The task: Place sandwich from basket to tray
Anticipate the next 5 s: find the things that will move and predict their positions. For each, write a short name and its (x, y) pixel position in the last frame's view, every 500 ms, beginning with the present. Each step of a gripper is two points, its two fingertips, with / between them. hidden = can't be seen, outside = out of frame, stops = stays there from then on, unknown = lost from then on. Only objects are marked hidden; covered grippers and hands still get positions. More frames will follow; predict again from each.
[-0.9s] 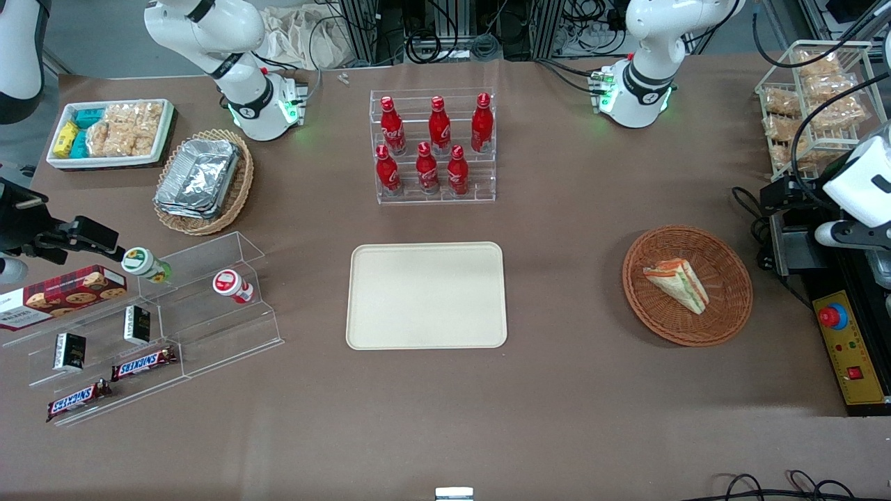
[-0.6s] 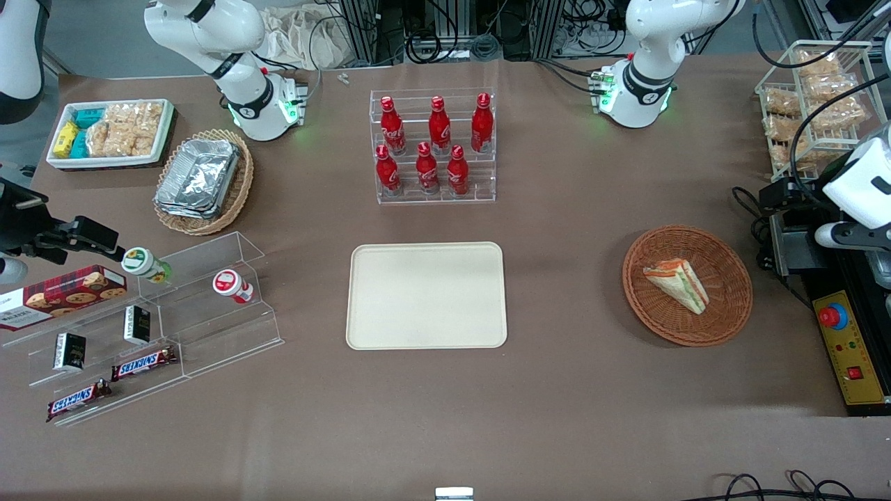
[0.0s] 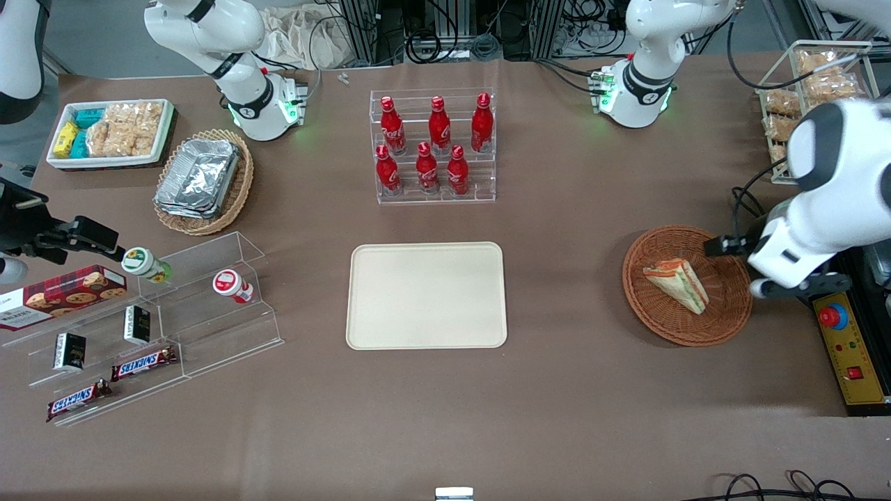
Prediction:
wrapped triangular sandwich: (678, 284) (678, 284) (678, 284) (677, 282) (687, 274) (704, 261) (653, 248) (568, 261) (495, 276) (483, 281) (483, 281)
gripper: (711, 253)/(759, 248) (677, 290)/(712, 271) (677, 295)/(705, 273) (670, 293)/(693, 273) (683, 281)/(693, 273) (712, 263)/(723, 255) (653, 251)/(661, 248) (546, 254)/(554, 253) (491, 272)/(498, 273) (481, 277)/(487, 278) (476, 277)/(508, 280)

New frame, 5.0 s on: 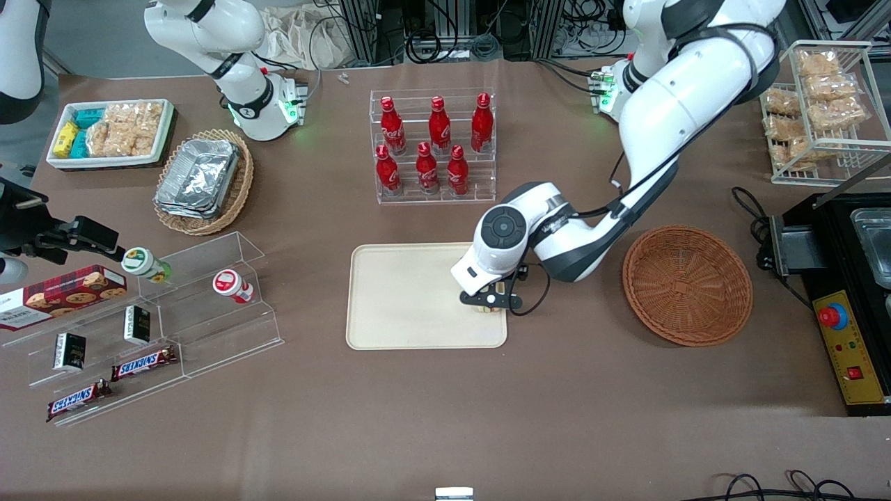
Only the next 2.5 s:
gripper: (476, 277)/(508, 280) (514, 262)/(556, 260) (564, 266)/(608, 257) (647, 275)/(697, 266) (718, 254)/(774, 248) unknown

